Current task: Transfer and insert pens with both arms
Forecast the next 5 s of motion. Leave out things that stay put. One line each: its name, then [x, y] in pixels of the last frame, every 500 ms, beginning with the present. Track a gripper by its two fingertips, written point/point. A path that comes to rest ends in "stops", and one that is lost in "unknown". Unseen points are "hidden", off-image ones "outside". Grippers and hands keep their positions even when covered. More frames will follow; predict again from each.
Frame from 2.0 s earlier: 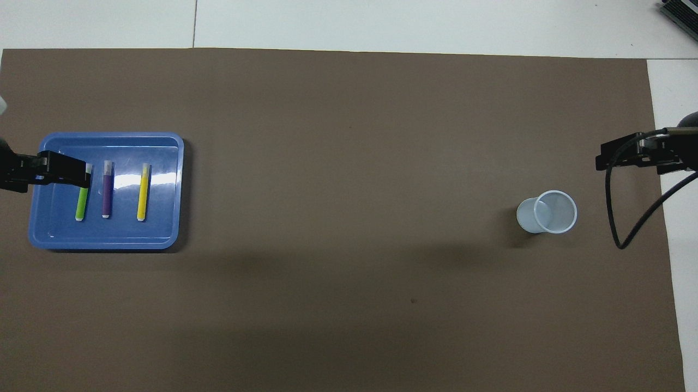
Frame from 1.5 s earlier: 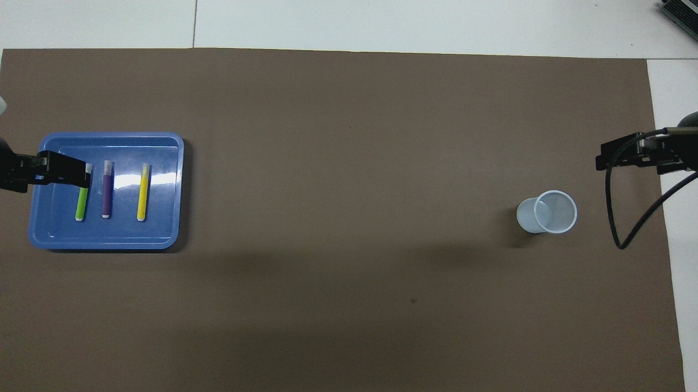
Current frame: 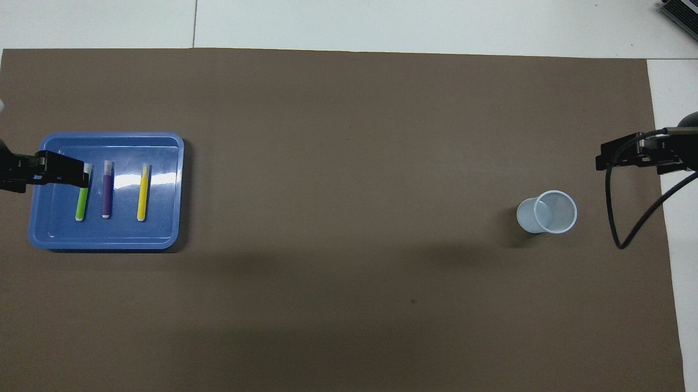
robot's left gripper: [82, 180]/[22, 186] [82, 180]/[22, 186] [82, 179]/[22, 185] [82, 178]/[25, 185] [111, 178]/[61, 184] [126, 185]/[79, 191] [127, 189]/[81, 189] [126, 196]/[84, 196] [141, 197]/[104, 199] [168, 193]/[131, 195] [163, 190]/[129, 192]
robot's right gripper: [659, 167]/[600, 164] [659, 167]/[600, 164] [659, 167]/[600, 164] [659, 167]/[600, 164] [659, 167]/[600, 164] [659, 167]/[600, 164] [659, 167]/[600, 164] [659, 167]/[600, 164] [659, 167]/[600, 164] [657, 167]/[598, 164] [636, 164]/[577, 165]

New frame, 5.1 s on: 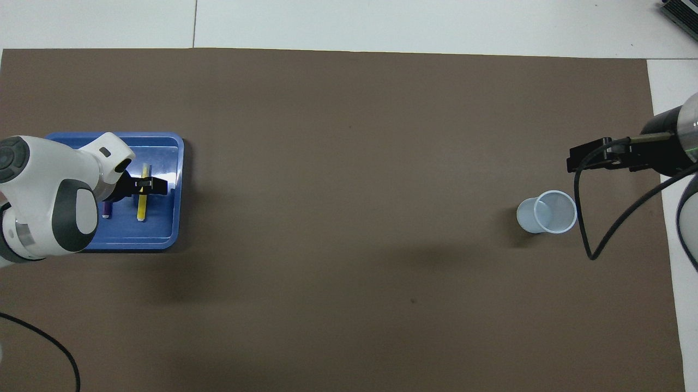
yellow pen: [143, 193] [143, 193] [146, 192] [138, 184] [126, 176] [122, 174] [150, 164] [189, 177] [204, 191] [243, 216] [248, 223]
robot's left gripper: [164, 189]/[130, 191] [161, 190]/[135, 192] [150, 189]/[143, 189] [147, 186]/[140, 187] [127, 167]/[120, 170] [133, 162]/[128, 169] [151, 158]/[149, 168] [195, 170]/[194, 181] [224, 194]/[222, 205] [239, 206]/[239, 217] [242, 216]/[241, 227]
robot's right gripper: [630, 164]/[572, 165] [610, 179]/[555, 180] [589, 174]/[534, 177] [555, 171]/[502, 169] [543, 173]/[491, 170] [536, 174]/[484, 169] [526, 175]/[475, 168] [437, 186]/[389, 163] [356, 212]/[306, 183] [295, 232]/[242, 204] [281, 219]/[235, 193]

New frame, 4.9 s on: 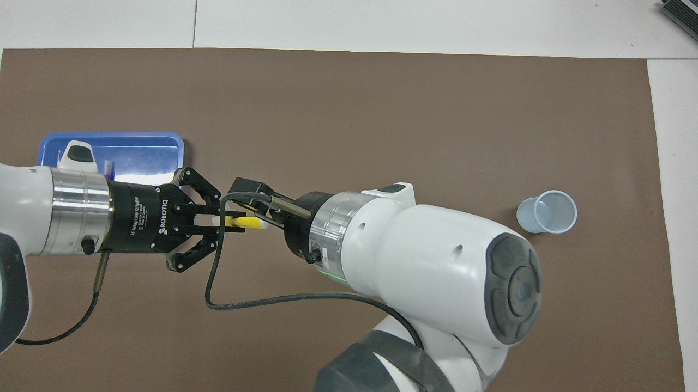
yellow pen: [248, 222] [247, 224] [247, 224] [247, 224] [248, 225] [250, 225] [255, 223] [282, 215] [342, 200] [408, 188] [489, 181]
robot's left gripper: [242, 215]/[241, 226] [242, 217]/[242, 228] [242, 217]/[241, 228] [242, 218]/[241, 229] [243, 219]/[243, 230] [243, 216]/[242, 233] [235, 194]/[232, 250] [213, 237]/[188, 272] [164, 258]/[129, 272] [125, 257]/[87, 258] [107, 232]/[71, 232]
robot's right gripper: [282, 220]/[236, 194] [271, 224]/[229, 203] [269, 235]/[232, 218] [262, 232]/[238, 220] [254, 228]/[244, 223] [255, 227]/[246, 222] [259, 223]/[250, 218] [295, 208]/[285, 204] [340, 198]/[330, 197] [422, 182]/[413, 184] [503, 173]/[495, 179]

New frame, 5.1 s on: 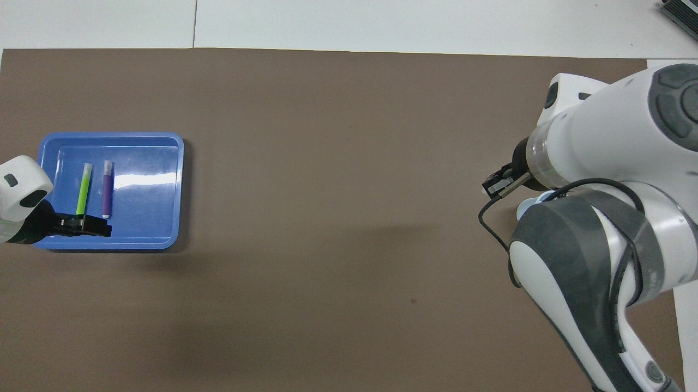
yellow pen: [501, 180] [550, 180] [561, 190] [559, 204] [552, 209] [546, 214] [543, 212] [543, 212] hidden hidden [543, 212]
purple pen: [107, 189] [107, 189] [107, 189] [107, 189] [107, 189] [107, 189] [106, 189] [102, 188] [95, 187] [95, 188] [117, 173]
robot's left gripper: [107, 229]/[71, 229] [110, 209]/[76, 210] [118, 199]/[87, 201] [120, 189]/[89, 192] [120, 185]/[92, 187] [120, 183]/[98, 185] [109, 182]/[102, 182] [108, 184]/[101, 185] [95, 180]/[88, 182] [101, 176]/[96, 182] [115, 164]/[113, 174]
robot's right gripper: [511, 173]/[503, 178] [574, 163]/[567, 169] [566, 182]/[559, 188] [568, 196]/[561, 202] [575, 198]/[557, 211] [592, 181]/[554, 209] [535, 176]/[493, 198] [441, 193]/[395, 196] [400, 209]/[354, 199] [363, 216]/[321, 195] [329, 216]/[293, 186]

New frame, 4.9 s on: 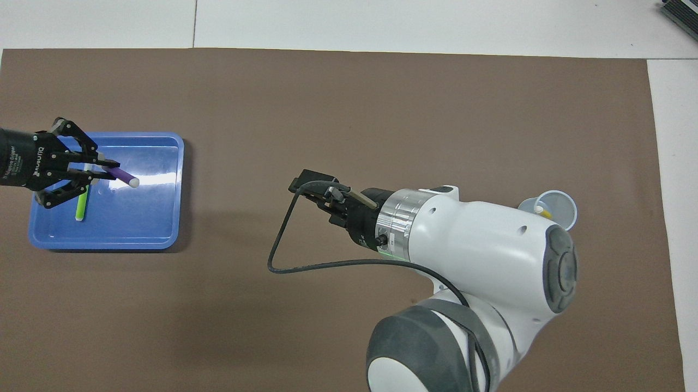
purple pen: [112, 171] [143, 186] [166, 203] [193, 221] [193, 224] [193, 224] [193, 224] [194, 225] [213, 220] [241, 220] [350, 198]
robot's left gripper: [113, 165]/[110, 174] [146, 179]/[145, 189] [163, 196]/[164, 206] [198, 215]/[199, 225] [203, 218]/[203, 228] [203, 218]/[203, 229] [203, 219]/[203, 230] [203, 220]/[203, 230] [194, 208]/[194, 235] [172, 224]/[160, 258] [117, 247]/[95, 264]
robot's right gripper: [333, 216]/[296, 188] [312, 223]/[277, 191] [279, 228]/[242, 192] [238, 226]/[198, 187] [224, 229]/[189, 201] [230, 234]/[199, 213] [221, 227]/[206, 217] [217, 225]/[208, 219] [224, 220]/[215, 214] [276, 212]/[266, 209] [397, 183]/[388, 184]

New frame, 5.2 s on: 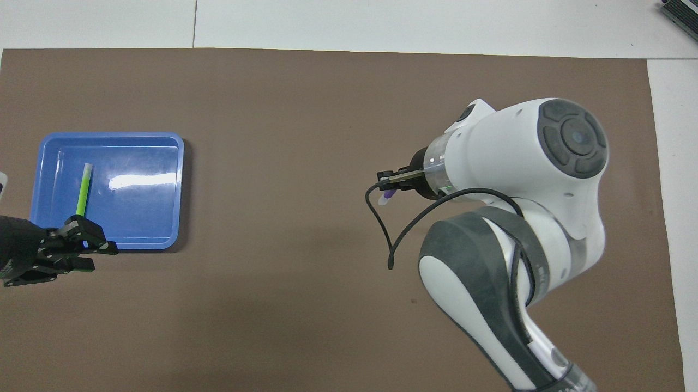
purple pen: [396, 188] [524, 175] [553, 186] [554, 200] [547, 206] [544, 207] [543, 207] hidden hidden hidden [543, 207]
green pen: [83, 193] [83, 193] [83, 193] [83, 193] [83, 193] [83, 193] [80, 193] [76, 195] [74, 197] [91, 190] [105, 183]
robot's left gripper: [96, 252]/[72, 264] [86, 238]/[63, 243] [92, 217]/[66, 218] [87, 201]/[61, 201] [89, 195]/[64, 195] [92, 191]/[72, 191] [84, 189]/[77, 189] [75, 190]/[67, 190] [76, 195]/[68, 198] [89, 181]/[84, 189] [118, 177]/[116, 188]
robot's right gripper: [441, 176]/[432, 179] [537, 160]/[529, 165] [567, 170]/[560, 175] [560, 192]/[553, 197] [566, 191]/[550, 202] [576, 174]/[539, 201] [507, 166]/[462, 183] [443, 170]/[398, 175] [395, 177]/[349, 173] [362, 180]/[317, 171] [348, 179]/[304, 167]

